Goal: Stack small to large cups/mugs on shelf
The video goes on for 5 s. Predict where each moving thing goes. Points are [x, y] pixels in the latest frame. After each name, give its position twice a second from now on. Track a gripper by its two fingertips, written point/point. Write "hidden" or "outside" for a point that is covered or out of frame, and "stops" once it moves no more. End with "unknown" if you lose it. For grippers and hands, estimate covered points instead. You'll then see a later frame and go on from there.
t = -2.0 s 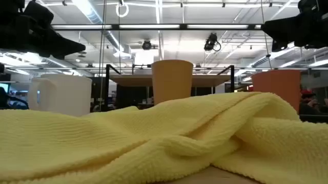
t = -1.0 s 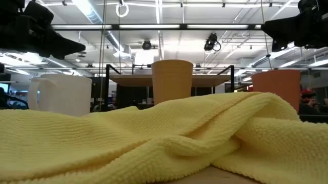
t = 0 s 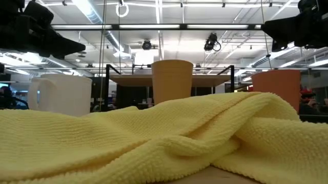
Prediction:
robot's left gripper: [84, 48]/[84, 48] [83, 16]/[83, 15] outside outside outside [84, 32]/[83, 31] [76, 61]/[76, 61] [67, 78]/[67, 77] [60, 88]/[60, 87] [53, 91]/[52, 90] [48, 94]/[48, 93]
robot's right gripper: [264, 27]/[260, 29] [267, 3]/[263, 8] outside outside outside outside [129, 2]/[131, 7] [114, 27]/[116, 32] [112, 26]/[114, 31] [108, 42]/[110, 47] [108, 42]/[111, 47]

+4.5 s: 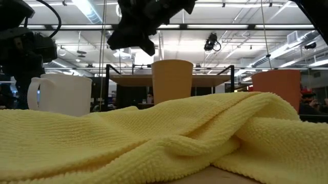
white mug: [62, 100] [65, 99] [68, 99] [71, 99] [71, 99] [74, 99] [76, 99] [81, 98] [85, 98] [89, 98] [90, 98]
robot's left gripper: [53, 91]/[52, 90] [48, 94]/[48, 93] [54, 93]/[54, 92] [58, 92]/[58, 91] [59, 91]/[59, 90] [63, 89]/[62, 88] [65, 91]/[65, 90] [63, 95]/[62, 94] [66, 93]/[66, 91] [69, 88]/[69, 86] [76, 87]/[75, 85]
robot's right gripper: [108, 42]/[110, 47] [108, 42]/[111, 47] [111, 46]/[114, 51] [112, 56]/[114, 60] [104, 40]/[107, 44] [108, 59]/[110, 62] [118, 63]/[120, 66] [126, 68]/[128, 70] [129, 68]/[131, 71] [129, 68]/[130, 70] [118, 59]/[120, 62]

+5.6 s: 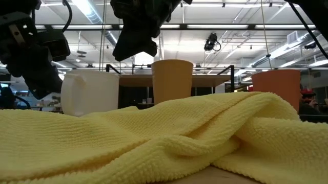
robot's left gripper: [64, 91]/[63, 89] [71, 87]/[70, 84] [74, 83]/[73, 79] [67, 95]/[66, 92] [69, 95]/[68, 92] [73, 94]/[72, 91] [73, 94]/[72, 91] [74, 93]/[72, 90] stops
robot's right gripper: [116, 55]/[118, 59] [116, 54]/[118, 58] [116, 55]/[118, 59] [132, 62]/[134, 66] [131, 28]/[133, 32] [123, 33]/[129, 38] [120, 54]/[126, 59] [107, 91]/[114, 96] [87, 108]/[95, 110] [83, 99]/[91, 101] [79, 91]/[86, 93]

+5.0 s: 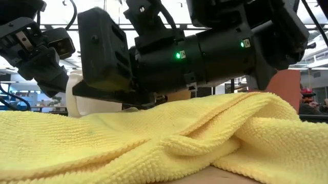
white mug: [94, 98] [94, 98] [96, 98] [97, 98] [97, 97] [96, 91] [94, 76] [108, 46] [127, 13] hidden [155, 11]
robot's right gripper: [79, 91]/[86, 93] [69, 90]/[76, 92] [72, 91]/[79, 93] [75, 91]/[76, 91] [75, 90]/[76, 91] [74, 86]/[74, 86] [70, 67]/[70, 67] [82, 3]/[82, 3] outside outside outside

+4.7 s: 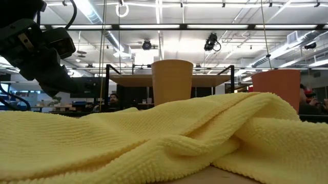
white mug: hidden [155, 11] [145, 32] [136, 54] [137, 59] [137, 63] stops
robot's right gripper: outside outside [132, 22]/[132, 22] [126, 41]/[126, 41] [127, 54]/[127, 54] [128, 56]/[128, 56] [127, 57]/[129, 59] [127, 59]/[129, 61] [129, 56]/[132, 58] [142, 45]/[144, 47] outside

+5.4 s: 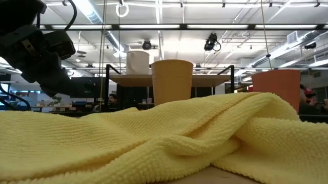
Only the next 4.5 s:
red-orange cup: [276, 98] [276, 98] [276, 98] [276, 98] [276, 98] [276, 98] [279, 97] [276, 86] [260, 43] [233, 38]
robot's left gripper: [77, 95]/[76, 92] [79, 94]/[78, 92] [79, 94]/[78, 92] [80, 94]/[79, 92] [80, 94]/[79, 92] [80, 94]/[79, 92] [80, 94]/[79, 92] [80, 94]/[79, 92] [81, 94]/[80, 92] [88, 90]/[88, 89]
robot's right gripper: outside [269, 25]/[272, 27] [293, 56]/[295, 58] [292, 70]/[296, 73] [277, 79]/[283, 82] [282, 83]/[287, 85] [285, 88]/[288, 89] [282, 81]/[283, 81] [269, 42]/[269, 42] [245, 30]/[245, 31]

